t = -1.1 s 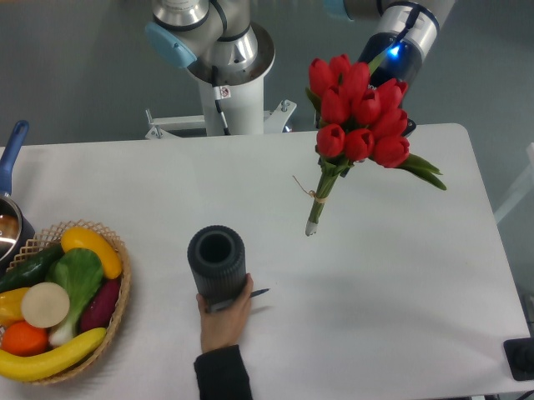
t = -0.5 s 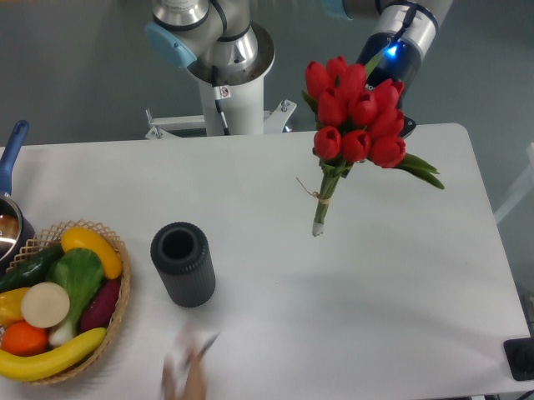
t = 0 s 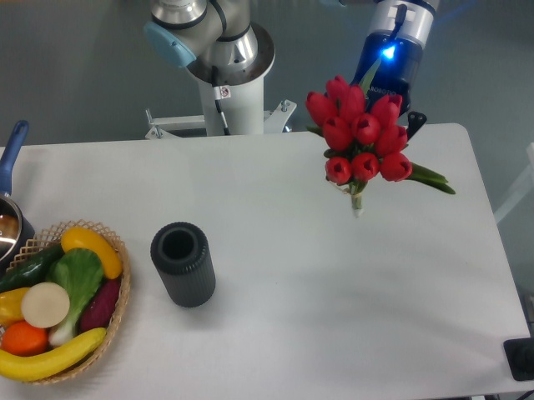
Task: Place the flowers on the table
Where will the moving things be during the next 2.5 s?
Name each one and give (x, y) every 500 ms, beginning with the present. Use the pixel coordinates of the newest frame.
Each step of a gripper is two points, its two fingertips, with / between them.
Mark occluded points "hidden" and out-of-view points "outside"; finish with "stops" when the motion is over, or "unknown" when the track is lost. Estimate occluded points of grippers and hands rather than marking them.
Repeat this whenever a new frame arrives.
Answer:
red tulip bouquet: (366, 142) (334, 186) (310, 233) (307, 253) (303, 273) (297, 270)
gripper: (366, 179)/(341, 172) (355, 193)/(334, 188) (332, 230)/(316, 223) (325, 259)/(312, 249) (322, 271)/(308, 261) (338, 274)/(302, 249)

